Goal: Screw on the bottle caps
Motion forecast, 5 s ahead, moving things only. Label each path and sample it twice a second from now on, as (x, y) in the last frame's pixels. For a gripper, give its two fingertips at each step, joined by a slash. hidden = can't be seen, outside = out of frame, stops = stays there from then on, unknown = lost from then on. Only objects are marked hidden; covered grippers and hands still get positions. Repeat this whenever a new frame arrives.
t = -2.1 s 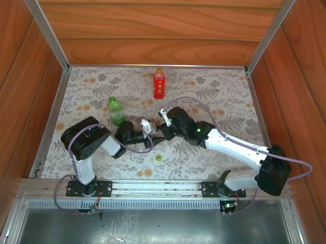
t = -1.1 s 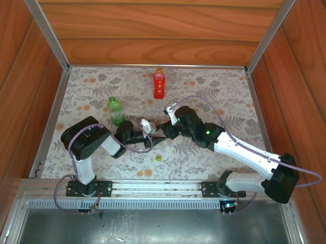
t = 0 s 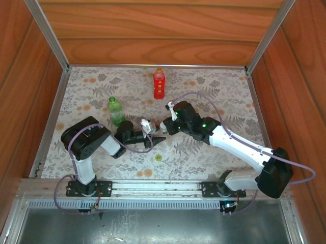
robot's right gripper: (164, 123)/(169, 121) (164, 124)/(167, 123) (167, 131)/(170, 131) (166, 123)/(170, 122) (165, 125)/(168, 124) (166, 130)/(174, 127) (167, 128)/(177, 123) (168, 128)/(178, 124) (169, 128)/(179, 123) (171, 126)/(181, 121) (175, 136)/(184, 124)

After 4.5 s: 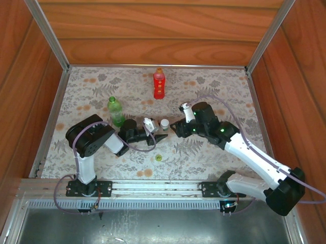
white bottle cap: (165, 123) (168, 129) hidden hidden hidden hidden hidden (168, 133) hidden hidden hidden
robot's left gripper: (164, 126)/(168, 135) (164, 127)/(167, 137) (162, 132)/(164, 142) stops
robot's right gripper: (171, 126)/(181, 122) (174, 134)/(184, 123) (173, 144)/(174, 129) (166, 141)/(167, 130) (167, 142)/(166, 133) (165, 139)/(167, 131) (164, 136)/(172, 131) (168, 141)/(172, 128) (167, 140)/(168, 129) stops

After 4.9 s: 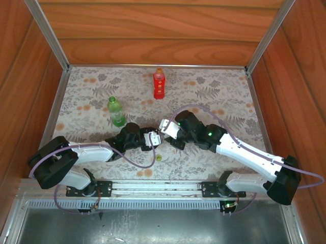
clear plastic bottle: (161, 135) (162, 132) (162, 130) (162, 128) (162, 128) (170, 119) (175, 98) (175, 89) stops
white bottle cap: hidden hidden hidden (162, 119) (162, 119) (171, 110) (176, 88) (175, 79) stops
robot's left gripper: (161, 130)/(162, 141) (158, 126)/(162, 137) (161, 123)/(165, 133) (161, 123)/(165, 133) (161, 123)/(165, 133) (156, 117)/(164, 134) (145, 115)/(158, 128) (143, 113)/(157, 125) (136, 114)/(151, 125) (120, 110)/(138, 120) (100, 116)/(119, 118)
robot's right gripper: (166, 139)/(169, 131) (167, 138)/(174, 126) (161, 131)/(169, 121) (159, 126)/(164, 121) (157, 126)/(163, 120) (164, 118)/(170, 114) (174, 90)/(181, 89) (171, 82)/(177, 80) (169, 83)/(182, 80) (168, 93)/(182, 86) (136, 108)/(146, 96)

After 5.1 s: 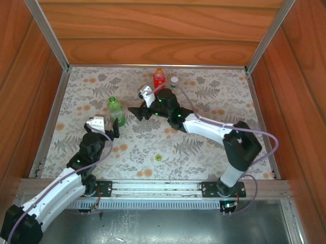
green plastic bottle: (116, 112) (116, 112) (128, 114) (139, 116) (149, 118) (153, 121) (156, 124) stops
robot's left gripper: (97, 117)/(117, 118) (96, 120)/(115, 121) (97, 120)/(116, 121) (105, 118)/(123, 122) (132, 119)/(145, 131) (144, 117)/(154, 132) (153, 115)/(160, 128) (156, 113)/(163, 125) stops
robot's right gripper: (129, 108)/(139, 96) (111, 105)/(119, 94) (109, 101)/(112, 96) (123, 104)/(126, 99) (146, 112)/(150, 108) (151, 113)/(156, 110) (152, 112)/(157, 109) (152, 112)/(157, 109) (151, 116)/(161, 109) (162, 142)/(171, 130) (162, 163)/(167, 153)

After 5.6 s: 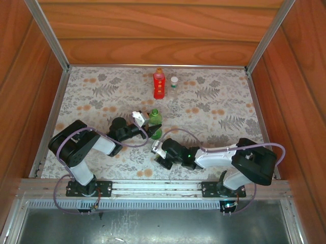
green bottle cap: hidden hidden hidden (163, 135) (166, 113) hidden hidden hidden hidden (155, 113) (156, 114)
robot's right gripper: (155, 160)/(159, 153) (156, 160)/(159, 155) (158, 156)/(161, 151) (162, 137)/(166, 133) (164, 115)/(169, 112) (154, 111)/(158, 108) (153, 114)/(157, 110) (153, 114)/(157, 110) (153, 116)/(157, 112) (152, 116)/(157, 111) (156, 120)/(166, 112)

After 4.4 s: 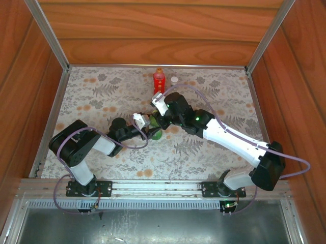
robot's right gripper: (153, 116)/(157, 112) (155, 121)/(165, 112) (162, 114)/(168, 112) (159, 114)/(161, 113) (161, 116)/(162, 116) (162, 117)/(165, 116) (159, 114)/(160, 113) (162, 121)/(164, 120) (157, 111)/(160, 110) (163, 122)/(165, 121) (157, 111)/(160, 110)

